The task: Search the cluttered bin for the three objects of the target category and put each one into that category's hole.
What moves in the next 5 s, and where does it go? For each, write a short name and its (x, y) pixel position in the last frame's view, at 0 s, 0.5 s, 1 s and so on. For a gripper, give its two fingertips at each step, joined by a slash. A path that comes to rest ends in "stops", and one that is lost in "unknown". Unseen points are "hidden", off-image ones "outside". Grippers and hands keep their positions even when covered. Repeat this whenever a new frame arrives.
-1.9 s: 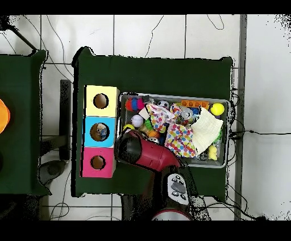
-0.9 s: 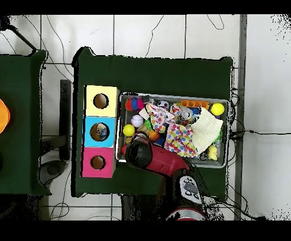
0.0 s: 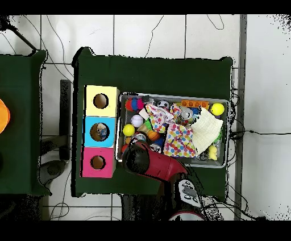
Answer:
white baseball: (137, 120) (137, 120) (137, 120) (135, 120) (133, 118) (130, 117) stops
gripper: (141, 141)/(149, 145) (140, 141)/(148, 145) (140, 140)/(147, 144) (136, 141)/(144, 144) (135, 142)/(143, 146) (135, 142)/(143, 145) (137, 142)/(144, 145) (138, 141)/(145, 144) stops

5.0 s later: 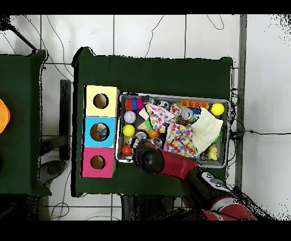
crumpled clear plastic bottle: (137, 148) (137, 148) (135, 146) (135, 143) (135, 143) (135, 143) (132, 142) (131, 142) (130, 141) hidden hidden
gripper: (138, 139)/(145, 142) (138, 139)/(145, 142) (137, 139)/(144, 142) (127, 132)/(134, 135) (126, 132)/(133, 135) (126, 133)/(133, 135) (127, 133)/(127, 133) (127, 133)/(127, 133) (125, 132)/(125, 132) (125, 122)/(125, 122) (130, 116)/(130, 116)

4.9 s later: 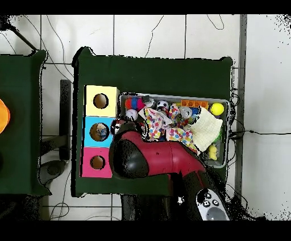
gripper: (129, 116)/(129, 116) (133, 117)/(133, 117) (132, 128)/(132, 128) (140, 131)/(140, 131) (148, 132)/(148, 132) (132, 137)/(132, 137) (122, 140)/(122, 140) (118, 139)/(126, 143) stops

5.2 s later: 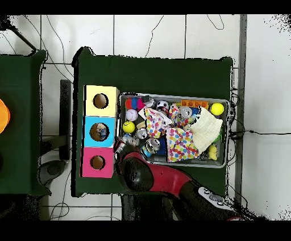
dented silver can: (153, 145) (153, 145) (153, 145) (153, 145) (153, 145) (153, 145) (153, 145) (153, 145) (154, 145) (155, 145) (157, 151)
gripper: (121, 138)/(129, 142) (123, 137)/(131, 141) (124, 137)/(132, 141) (123, 140)/(131, 143) (125, 142)/(132, 145) (126, 142)/(133, 145) (127, 142)/(135, 145) (132, 137)/(139, 140) (133, 136)/(140, 139) (137, 137)/(144, 140) (141, 142)/(148, 145)

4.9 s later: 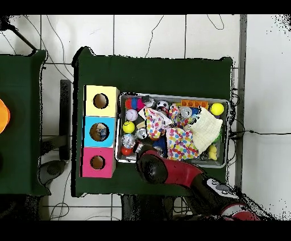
gripper: (140, 141)/(147, 144) (143, 142)/(150, 145) (145, 139)/(152, 143) (140, 138)/(146, 141) (127, 140)/(133, 144) (118, 146)/(124, 148) (119, 145)/(125, 147) (119, 144)/(126, 146) (122, 143)/(129, 145) stops

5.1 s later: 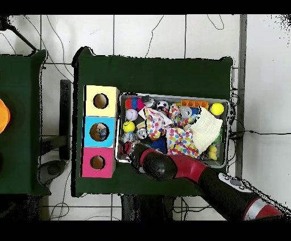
crumpled clear plastic bottle: (130, 138) (130, 137) (131, 137) (131, 137) (131, 137) (132, 138) (133, 138) (134, 139) (134, 140) stops
gripper: (123, 142)/(130, 144) (124, 139)/(131, 141) (126, 138)/(133, 140) (126, 137)/(133, 139) (127, 138)/(133, 140) (128, 138)/(135, 141) (131, 139)/(138, 141) (132, 139)/(139, 142) (134, 141)/(141, 143) (135, 142)/(143, 144) (137, 142)/(145, 145)

